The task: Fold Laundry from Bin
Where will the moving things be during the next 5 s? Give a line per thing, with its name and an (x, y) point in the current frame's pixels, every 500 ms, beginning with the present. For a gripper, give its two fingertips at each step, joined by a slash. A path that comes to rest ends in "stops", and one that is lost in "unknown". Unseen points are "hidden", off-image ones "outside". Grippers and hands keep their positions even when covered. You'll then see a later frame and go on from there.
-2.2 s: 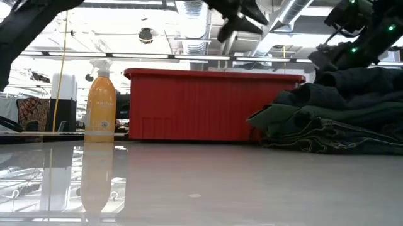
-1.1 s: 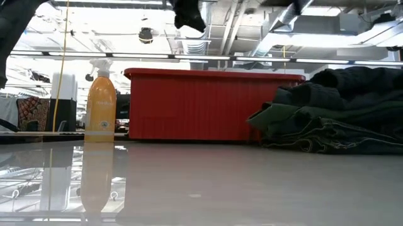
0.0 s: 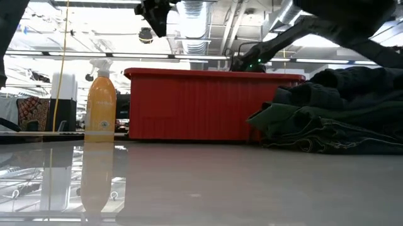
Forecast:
black garment: hidden hidden hidden (219, 71) (261, 75) (302, 78) (294, 98) (265, 100) (217, 112) (151, 77) (85, 43)
left gripper: (165, 36)/(160, 37) (153, 37)/(148, 40) (147, 35)/(140, 40) (149, 34)/(143, 40) (148, 25)/(145, 34) (148, 15)/(146, 28) (137, 12)/(137, 14) outside (137, 14)/(135, 20) outside outside
right gripper: (217, 95)/(227, 99) (210, 105)/(214, 107) (205, 80)/(208, 83) (208, 35)/(211, 38) outside outside outside outside outside outside outside

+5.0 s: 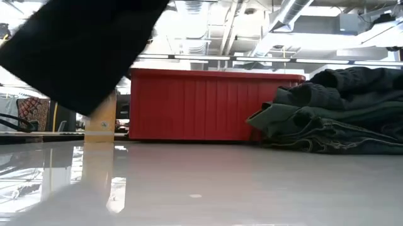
black garment: (85, 43) (185, 71) (209, 93) (207, 124) (201, 158) (201, 158) (201, 158) (203, 158) (216, 144) (231, 136) (235, 139)
left gripper: outside outside (26, 30)/(23, 34) (45, 72)/(37, 75) (68, 124)/(55, 126) (63, 126)/(52, 127) (58, 127)/(49, 129) (54, 127)/(50, 128) (71, 90)/(66, 92) (75, 57)/(70, 60) (90, 72)/(82, 75)

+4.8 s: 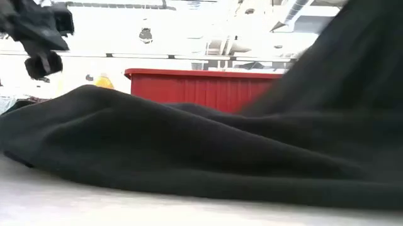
black garment: (238, 137) (230, 143) (230, 143) (230, 142) (220, 115) (209, 87) (201, 77) (189, 79) (169, 80) (179, 71) (197, 60)
left gripper: (68, 48)/(63, 50) (123, 109)/(111, 113) (127, 133)/(116, 134) (123, 105)/(116, 107) (106, 42)/(101, 43) outside outside outside outside outside outside

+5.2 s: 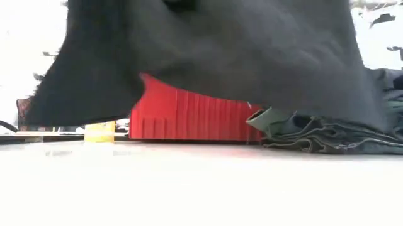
black garment: (205, 55) (235, 61) (208, 92) (220, 137) (196, 155) (198, 161) (198, 162) (199, 163) (202, 164) (209, 145) (209, 75)

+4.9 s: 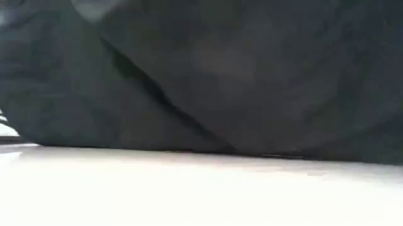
black garment: (209, 75) (211, 75) (215, 75) (209, 72) (192, 69) (201, 108) (224, 149) (211, 164) (207, 170) stops

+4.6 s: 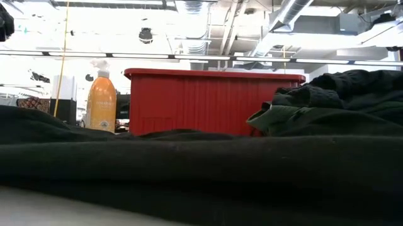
black garment: (207, 171) (207, 171) (204, 172) (203, 172) (203, 172) (199, 169) (199, 171) (200, 168) (201, 165) (201, 160) (200, 145)
left gripper: outside outside outside outside (39, 89)/(30, 92) (49, 97)/(39, 98) (128, 105)/(124, 107) (116, 102)/(111, 104) (103, 99)/(98, 101) (93, 94)/(88, 95) (91, 75)/(86, 77)
right gripper: outside outside outside outside outside outside (392, 102)/(401, 103) (391, 99)/(398, 101) (391, 97)/(396, 98) (387, 92)/(392, 93) (370, 74)/(378, 76)

